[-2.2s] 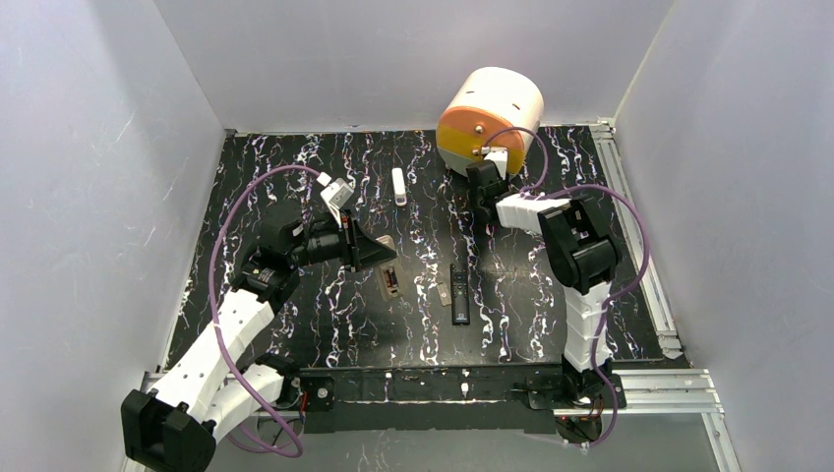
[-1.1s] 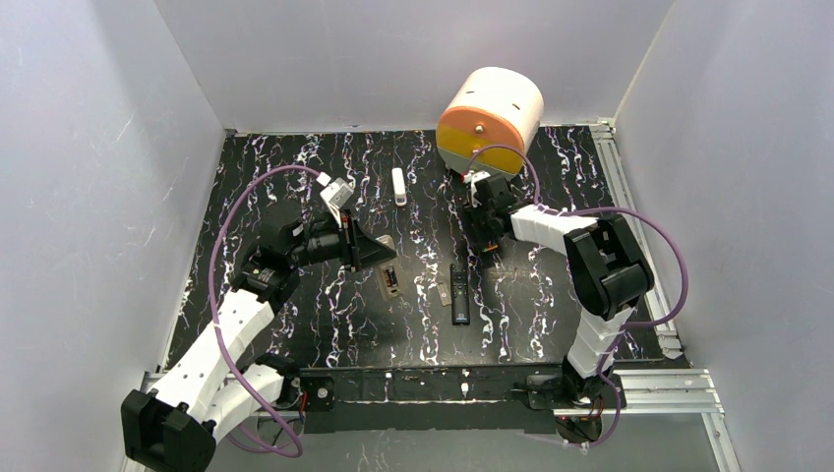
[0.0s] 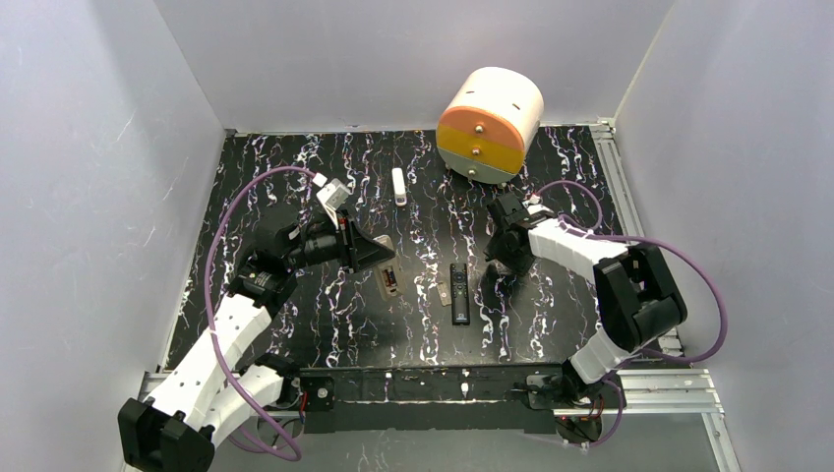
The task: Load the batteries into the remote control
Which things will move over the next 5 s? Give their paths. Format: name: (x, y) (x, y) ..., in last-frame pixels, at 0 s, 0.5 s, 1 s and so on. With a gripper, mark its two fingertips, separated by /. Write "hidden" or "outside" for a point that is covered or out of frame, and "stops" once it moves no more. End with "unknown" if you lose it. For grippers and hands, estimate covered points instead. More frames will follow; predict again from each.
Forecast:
robot's right gripper: (494, 256)/(514, 270) (486, 245)/(509, 258) (477, 204)/(503, 217) (484, 206)/(503, 213) (490, 206)/(498, 209) (495, 205)/(505, 208) (502, 216)/(506, 217) (499, 270)/(503, 271) (494, 286)/(500, 285) (493, 286)/(508, 285) (490, 286)/(509, 286)

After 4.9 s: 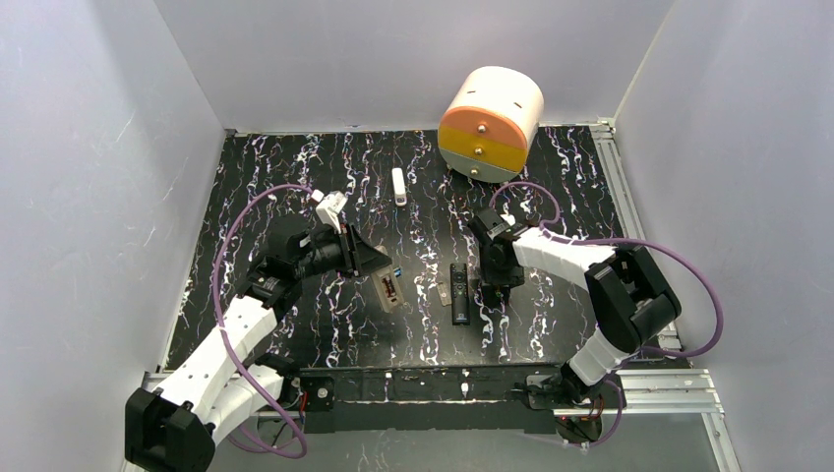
beige remote control: (387, 279) (387, 279) (390, 282) (400, 275) (424, 254) (439, 252) stops
black and copper battery: hidden hidden hidden hidden (460, 244) (444, 254) stops
robot's left gripper: (388, 259)/(391, 260) (389, 260)/(392, 260) (391, 262)/(394, 262) (400, 258)/(403, 257) (428, 232)/(431, 230) (442, 233)/(444, 230) stops
robot's right gripper: (490, 286)/(509, 286) (487, 288)/(500, 288) (493, 288)/(496, 288) (488, 273)/(491, 273) (458, 242)/(460, 242) (443, 250)/(446, 250) (442, 258)/(445, 258) (442, 257)/(446, 257) (435, 259)/(444, 258) (433, 256)/(445, 255) (443, 251)/(450, 250)

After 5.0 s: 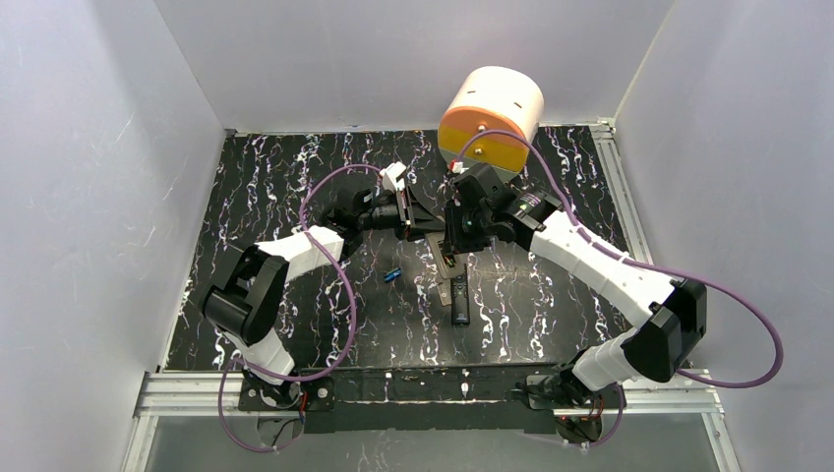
beige remote control: (444, 252) (444, 252) (450, 221) (447, 196) (448, 190) (446, 192) (443, 193) (442, 194) (438, 216) (432, 230) (430, 233)
black and copper battery: (448, 256) (448, 254) (453, 223) (451, 196) (451, 188) (449, 191) (447, 192) (446, 194) (441, 218) (435, 234) (433, 237)
robot's left gripper: (446, 231)/(448, 228) (447, 232)/(448, 228) (447, 202)/(447, 197) (445, 176)/(443, 170) (443, 169)/(441, 164) (441, 172)/(439, 167) (440, 174)/(438, 169) (439, 174)/(437, 169) (441, 196)/(440, 193) (438, 212)/(437, 210) (437, 212)/(436, 210)
robot's right gripper: (443, 251)/(450, 250) (438, 236)/(457, 236) (445, 208)/(470, 221) (458, 178)/(471, 196) (450, 195)/(460, 213) (453, 189)/(458, 206) (448, 194)/(451, 203) (445, 196)/(450, 210) (434, 211)/(452, 215) (427, 244)/(434, 239) (423, 243)/(435, 236)

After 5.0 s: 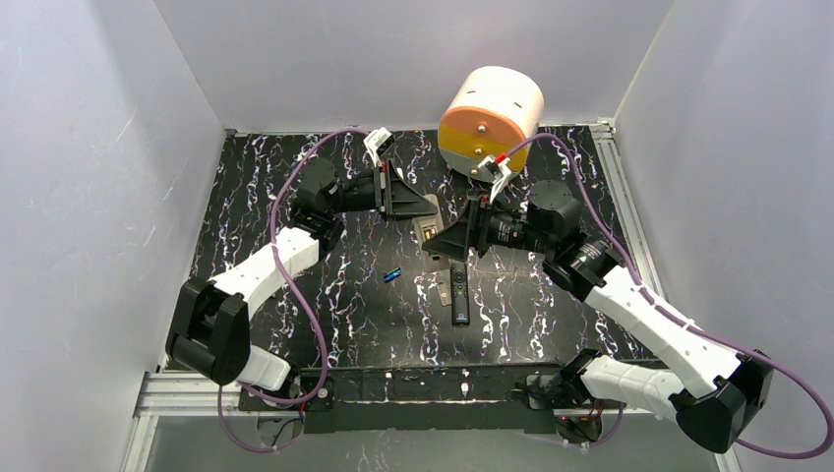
beige remote control: (430, 233) (408, 247) (388, 266) (375, 276) (369, 275) (367, 274) (367, 275) (367, 276) (369, 275) (379, 263) (403, 229)
black and copper battery: (433, 237) (412, 251) (392, 269) (380, 279) (374, 277) (373, 277) (373, 278) (373, 279) (374, 278) (384, 264) (407, 230)
beige battery cover: (444, 293) (444, 293) (444, 293) (444, 293) (444, 293) (444, 293) (444, 293) (445, 293) (446, 289) hidden (416, 194)
robot's left gripper: (437, 212)/(436, 210) (410, 228)/(412, 226) (388, 246)/(391, 244) (376, 254)/(379, 253) (365, 250)/(369, 249) (364, 252)/(368, 251) (364, 252)/(368, 251) (364, 254)/(368, 253) (364, 254)/(368, 253) (373, 244)/(376, 242) (394, 208)/(395, 204)
robot's right gripper: (423, 242)/(435, 235) (439, 231)/(460, 230) (435, 282)/(454, 277) (436, 277)/(448, 280) (435, 279)/(443, 285) (437, 277)/(444, 283) (439, 280)/(445, 285) (440, 279)/(443, 282) (437, 279)/(437, 279) (430, 228)/(430, 228) (426, 188)/(426, 188)

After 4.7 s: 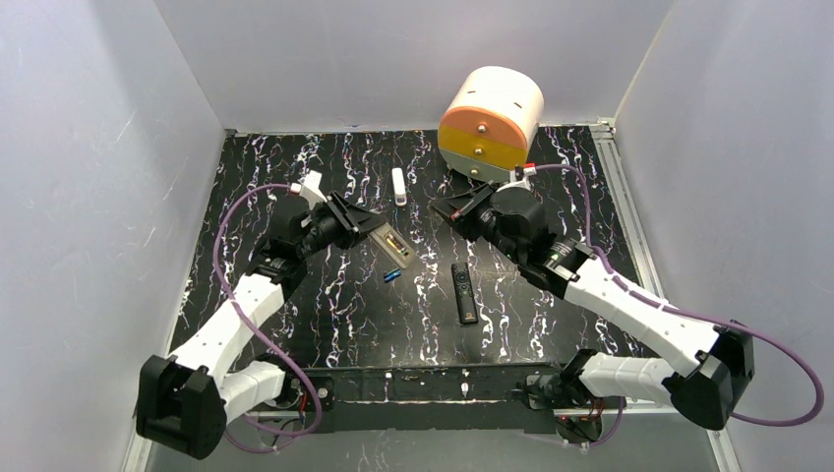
beige remote control: (391, 243) (413, 218) (412, 213) (412, 213) (412, 213) (412, 209) (409, 202) (407, 198) (408, 197) (410, 197) (414, 205)
black and copper battery: (396, 244) (417, 218) (417, 211) (416, 212) (416, 212) (417, 207) (416, 202) hidden hidden hidden hidden
beige battery cover: hidden (416, 194) (409, 197) (408, 197) (407, 196) (410, 194) (413, 193) (413, 190) (415, 195) (419, 200) (423, 211)
robot's left gripper: (383, 222)/(386, 218) (402, 198)/(402, 194) (404, 191)/(403, 187) (404, 189)/(404, 185) (404, 194)/(404, 189) (403, 191)/(402, 186) (402, 185)/(401, 180) stops
robot's right gripper: (434, 202)/(434, 202) (419, 184)/(419, 184) (411, 188)/(411, 188) (408, 184)/(408, 184) (409, 184)/(409, 184) (409, 183)/(409, 183) (422, 187)/(422, 188) (422, 190)/(422, 193) (427, 192)/(427, 199) (433, 194)/(434, 205) (441, 203)/(453, 224)

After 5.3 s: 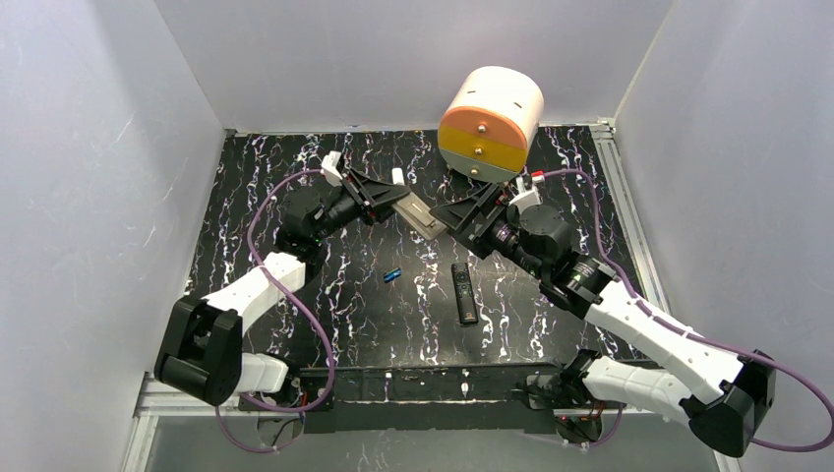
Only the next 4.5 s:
beige remote control: (417, 214) (417, 220) (418, 220) (418, 219) (416, 217) (416, 217) (415, 225) (415, 235) (415, 234) (445, 224)
beige battery cover: (426, 222) (425, 230) (426, 231) (426, 229) (424, 228) (424, 228) (422, 236) (420, 248) (420, 248) (447, 237)
robot's left gripper: (411, 195)/(410, 191) (417, 200)/(417, 196) (417, 200)/(417, 196) (417, 200)/(417, 196) (416, 198)/(416, 193) (416, 197)/(416, 193) (417, 205)/(416, 201) (417, 216)/(417, 213) (411, 223)/(413, 214) (366, 242)/(390, 231)
robot's right gripper: (434, 208)/(450, 228) (425, 216)/(436, 230) (426, 218)/(431, 227) (424, 219)/(430, 222) (421, 217)/(428, 227) (422, 222)/(424, 229) (421, 219)/(426, 232) (414, 240)/(417, 241) (413, 240)/(416, 241) (436, 231)/(443, 233)

